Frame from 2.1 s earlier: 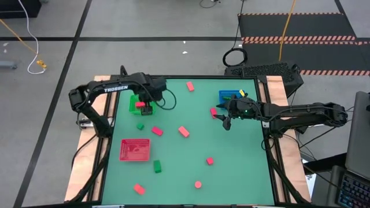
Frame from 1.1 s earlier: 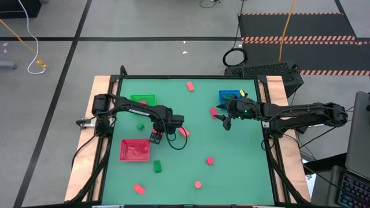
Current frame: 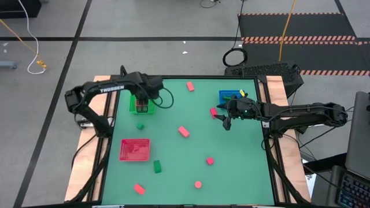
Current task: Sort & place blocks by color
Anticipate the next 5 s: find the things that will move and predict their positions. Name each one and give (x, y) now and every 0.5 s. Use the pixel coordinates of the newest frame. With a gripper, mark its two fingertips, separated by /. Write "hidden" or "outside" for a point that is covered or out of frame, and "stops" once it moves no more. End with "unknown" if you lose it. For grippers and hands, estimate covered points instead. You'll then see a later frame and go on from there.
red rectangular block: (214, 113) (214, 113) (214, 113) (214, 113) (214, 113) (214, 113) (213, 113) (209, 114) (198, 117) (196, 109) (192, 109)
robot's left gripper: (143, 97)/(143, 102) (144, 97)/(144, 108) (147, 91)/(147, 102) (178, 90)/(179, 99) (186, 93)/(187, 101) (185, 94)/(187, 102) (185, 94)/(186, 103) (186, 97)/(187, 105) (186, 97)/(187, 106) (189, 104)/(187, 112) (189, 103)/(185, 111)
robot's right gripper: (213, 115)/(216, 107) (214, 111)/(219, 103) (214, 106)/(218, 98) (213, 112)/(218, 106) (213, 121)/(219, 114) (210, 119)/(217, 114) (211, 118)/(217, 113) (211, 118)/(215, 116) (200, 121)/(202, 118) (198, 115)/(199, 111) (193, 115)/(195, 111)

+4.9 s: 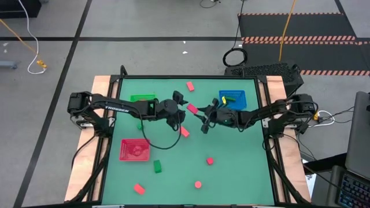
red rectangular block: (193, 109) (191, 112) (190, 111) (170, 100) (145, 106) (148, 106) stops
robot's left gripper: (188, 102)/(185, 111) (193, 105)/(190, 112) (189, 106)/(188, 108) (168, 95)/(168, 97) (144, 102)/(144, 104) (144, 100)/(146, 108) (157, 96)/(159, 106) (176, 114)/(176, 122) (185, 129)/(185, 136) stops
robot's right gripper: (194, 114)/(196, 110) (192, 117)/(194, 113) (192, 116)/(194, 111) (195, 114)/(199, 107) (195, 114)/(199, 107) (196, 115)/(199, 108) (197, 120)/(199, 112) (201, 132)/(202, 124) (213, 159)/(210, 150) (212, 165)/(209, 156) (210, 164)/(207, 155)

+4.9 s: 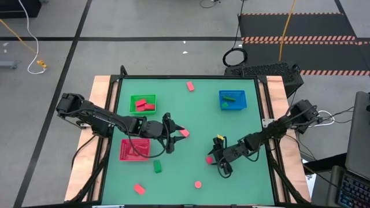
small red cylinder: (209, 160) (207, 158) (199, 151) (191, 133) (191, 134) (192, 130) (194, 135) stops
robot's left gripper: (185, 129)/(186, 137) (185, 129)/(186, 137) (185, 129)/(186, 137) (185, 130)/(185, 139) (190, 126)/(191, 139) (190, 128)/(191, 133) (189, 126)/(189, 126) (188, 131)/(189, 136) (197, 129)/(199, 140) (195, 130)/(198, 140) (194, 131)/(197, 140)
robot's right gripper: (210, 164)/(208, 155) (209, 161)/(208, 156) (198, 153)/(197, 148) (193, 136)/(193, 130) (193, 136)/(193, 131) (193, 136)/(193, 129) (193, 132)/(195, 123) (197, 125)/(200, 118) (205, 116)/(210, 108) stops

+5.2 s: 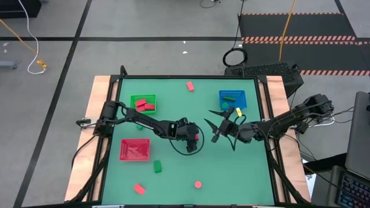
small red cylinder: (195, 137) hidden hidden hidden (139, 109) stops
pink rectangular block: hidden hidden (182, 132) (182, 132) (182, 132) (182, 133) (183, 133) (186, 136) (190, 137) stops
robot's left gripper: (194, 131)/(198, 140) (196, 132)/(197, 137) (163, 101)/(165, 105) (144, 103)/(147, 107) (147, 98)/(156, 108) (177, 116)/(177, 126) (184, 125)/(182, 133) (176, 133)/(174, 141) (183, 133)/(182, 141) (187, 133)/(192, 138) (187, 135)/(192, 140)

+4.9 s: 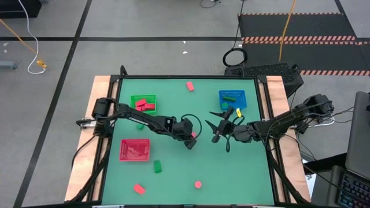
pink rectangular block: (191, 136) (190, 135) (184, 136) (161, 135) hidden (160, 135) hidden hidden hidden (140, 152) (136, 148)
robot's left gripper: (188, 135)/(193, 140) (185, 134)/(189, 139) (176, 138)/(181, 144) (164, 130)/(169, 136) (160, 128)/(160, 137) (159, 127)/(158, 136) (162, 129)/(160, 137) (162, 130)/(162, 135) (151, 127)/(151, 133) (139, 144)/(140, 149) (138, 136)/(141, 151)

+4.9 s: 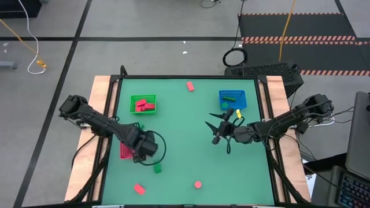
pink cylinder: (198, 184) (198, 184) (198, 184) (198, 184) (198, 184) (198, 184) (198, 184) (198, 182) (200, 177) (185, 155) hidden
robot's left gripper: (138, 137)/(141, 151) (143, 136)/(145, 148) (172, 138)/(173, 146) (184, 160)/(183, 168) (197, 180)/(194, 190) (200, 179)/(197, 192) (201, 176)/(198, 192) (202, 180)/(201, 187) (205, 177)/(204, 183) (190, 153)/(191, 158) (150, 132)/(152, 137)
robot's right gripper: (206, 121)/(209, 113) (206, 121)/(209, 113) (206, 121)/(209, 113) (210, 158)/(207, 150) (214, 168)/(211, 160) (216, 169)/(213, 161) (215, 168)/(213, 160) (215, 168)/(213, 159) stops

